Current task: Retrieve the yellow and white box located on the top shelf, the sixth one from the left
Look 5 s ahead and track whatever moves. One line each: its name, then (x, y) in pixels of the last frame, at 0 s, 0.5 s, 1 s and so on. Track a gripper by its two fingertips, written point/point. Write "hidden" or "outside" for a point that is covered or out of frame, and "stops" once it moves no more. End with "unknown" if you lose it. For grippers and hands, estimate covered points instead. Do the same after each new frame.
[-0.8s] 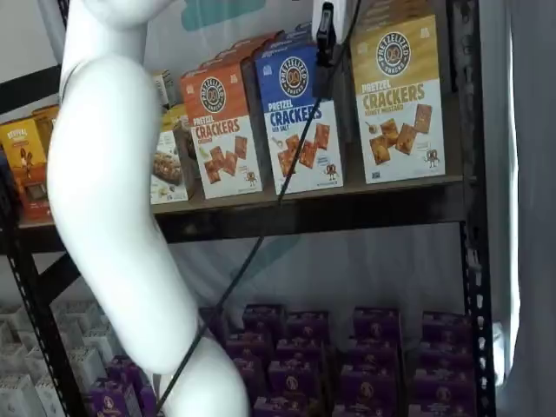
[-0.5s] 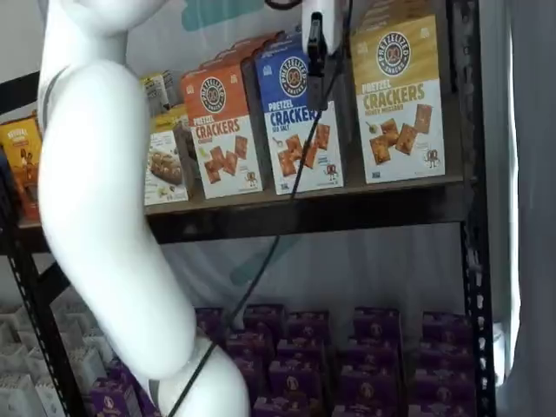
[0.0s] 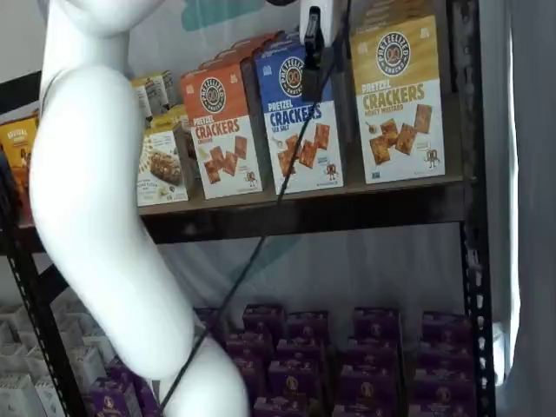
robot gripper: (311, 100)/(320, 91) (330, 87)/(337, 79) (350, 74)/(355, 67) (369, 62)/(373, 55) (371, 62)/(374, 55) (372, 63)/(375, 56) (372, 65)/(376, 58) (371, 69)/(374, 62) stops

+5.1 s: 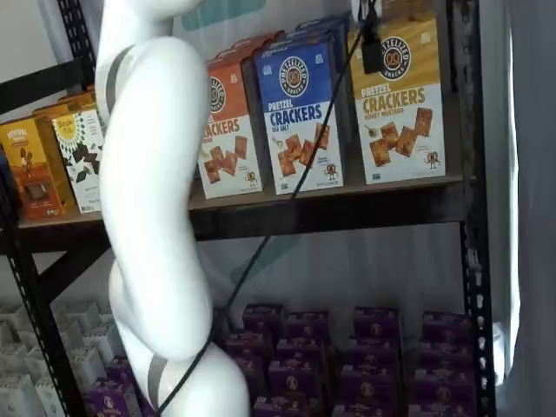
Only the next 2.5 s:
yellow and white pretzel crackers box: (398, 103) (394, 102) (388, 104) (369, 114) (353, 132) (341, 150)
robot gripper: (373, 71)/(375, 66) (369, 69)/(372, 64) (363, 70)/(366, 65) (343, 78)/(347, 72) (324, 99)/(329, 92) (310, 117)/(316, 110)

